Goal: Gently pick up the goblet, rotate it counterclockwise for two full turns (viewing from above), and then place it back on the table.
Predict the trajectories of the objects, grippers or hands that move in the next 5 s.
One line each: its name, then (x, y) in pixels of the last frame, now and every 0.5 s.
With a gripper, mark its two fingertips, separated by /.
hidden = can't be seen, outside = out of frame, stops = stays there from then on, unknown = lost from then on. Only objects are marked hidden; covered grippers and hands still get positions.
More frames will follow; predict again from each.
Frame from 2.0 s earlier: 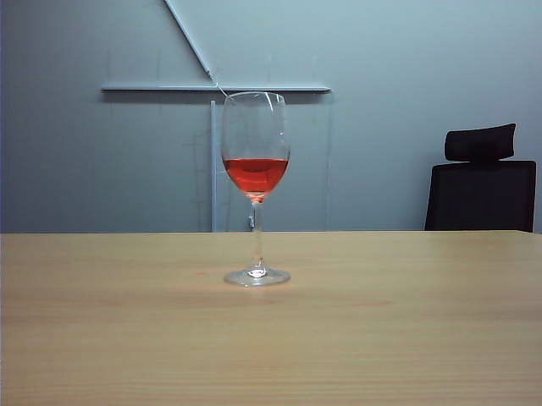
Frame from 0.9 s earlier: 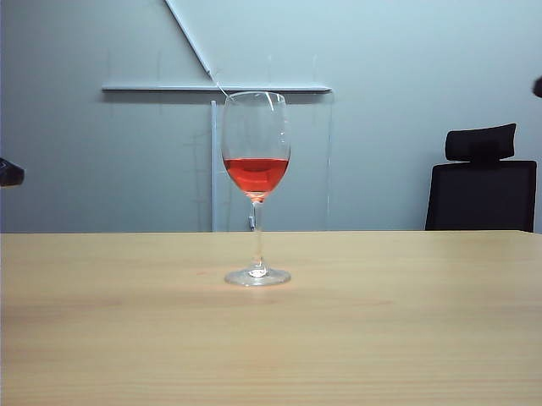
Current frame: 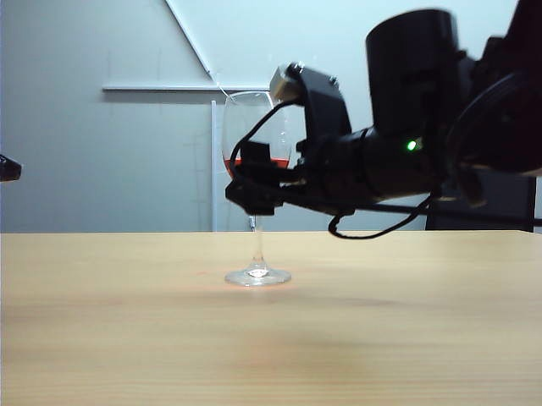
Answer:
glass goblet with red liquid: (257, 186) (255, 186) (250, 186) (250, 186) (252, 182) (256, 173) (275, 135) (301, 115) (282, 103) (306, 80) (317, 104)
robot's left gripper: (21, 174)/(21, 174) (21, 174)/(21, 174) (21, 174)/(21, 174) (21, 174)/(21, 174) (21, 174)/(21, 174) (21, 174)/(21, 174) (19, 161)/(19, 161) (14, 139)/(14, 139) stops
robot's right gripper: (228, 194)/(279, 196) (224, 209)/(270, 210) (223, 220)/(261, 221) (230, 212)/(255, 215) (239, 213)/(245, 214) (240, 212)/(245, 212) (259, 163)/(263, 166) (301, 149)/(305, 150) (281, 144)/(285, 142) (300, 109)/(305, 111) (303, 142)/(308, 144)

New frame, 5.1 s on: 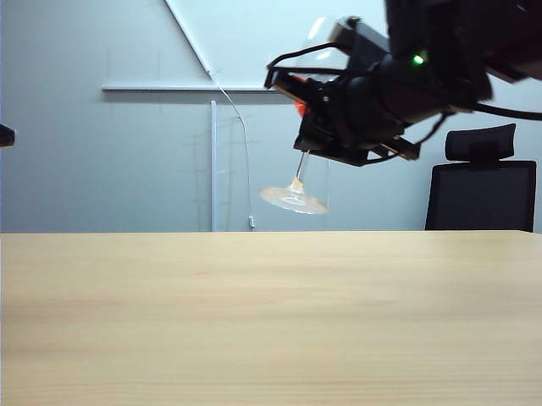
glass goblet with red liquid: (318, 108) (270, 94) (275, 99) (275, 151) (245, 181) (244, 186) stops
robot's left gripper: (14, 139)/(14, 139) (14, 139)/(14, 139) (14, 139)/(14, 139) (8, 140)/(8, 140) outside outside outside outside stops
robot's right gripper: (299, 144)/(304, 147) (275, 134)/(279, 132) (277, 134)/(283, 135) (252, 187)/(257, 188) (233, 213)/(238, 213) (232, 218)/(242, 217) (268, 210)/(292, 208) (332, 152)/(332, 153) (334, 158)/(335, 158) (348, 149)/(350, 149) (496, 55)/(497, 55)

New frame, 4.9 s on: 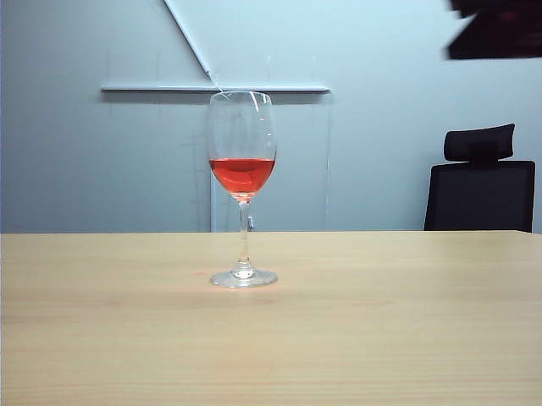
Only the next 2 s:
robot's right gripper: (456, 48)/(457, 48) outside outside stops

